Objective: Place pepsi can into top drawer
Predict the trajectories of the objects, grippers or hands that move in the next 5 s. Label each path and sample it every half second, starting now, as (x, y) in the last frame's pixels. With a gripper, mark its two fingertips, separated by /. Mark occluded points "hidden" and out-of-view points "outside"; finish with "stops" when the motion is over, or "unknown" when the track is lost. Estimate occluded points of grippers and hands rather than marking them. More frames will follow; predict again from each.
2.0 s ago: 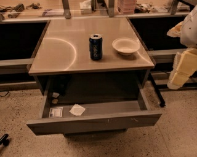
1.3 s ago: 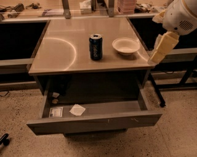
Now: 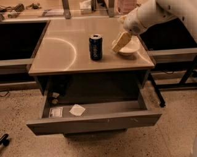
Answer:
robot gripper with yellow fingers: (113, 52)/(119, 20) (112, 52)/(118, 20) (111, 53)/(116, 24) (107, 54)/(111, 28) (103, 53)/(107, 27) (100, 53)/(104, 27) (96, 54)/(100, 27) (93, 53)/(96, 29) (92, 50)/(93, 33) (91, 48)/(91, 36) (91, 51)/(91, 38)

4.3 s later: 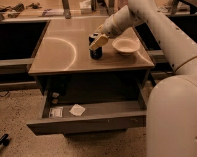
blue pepsi can: (95, 46) (95, 48) (95, 52) (97, 58) (99, 68) (99, 72) (99, 80) (100, 89) (101, 98) (103, 98) (104, 98)
robot gripper with yellow fingers: (91, 48)/(91, 36) (91, 50)/(91, 37) (91, 55)/(91, 41) (93, 62)/(93, 46) (95, 72)/(94, 55) (94, 77)/(92, 59) (95, 85)/(93, 67) (96, 94)/(94, 77) (97, 104)/(96, 87) (98, 104)/(97, 87) (99, 104)/(98, 88)

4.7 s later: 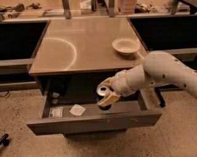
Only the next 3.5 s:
robot gripper with yellow fingers: (99, 104)/(98, 87) (99, 103)/(99, 88) (100, 104)/(100, 89) (100, 104)/(100, 90) (100, 104)/(100, 91) (100, 104)/(101, 90) (100, 102)/(102, 88) (99, 102)/(102, 86)

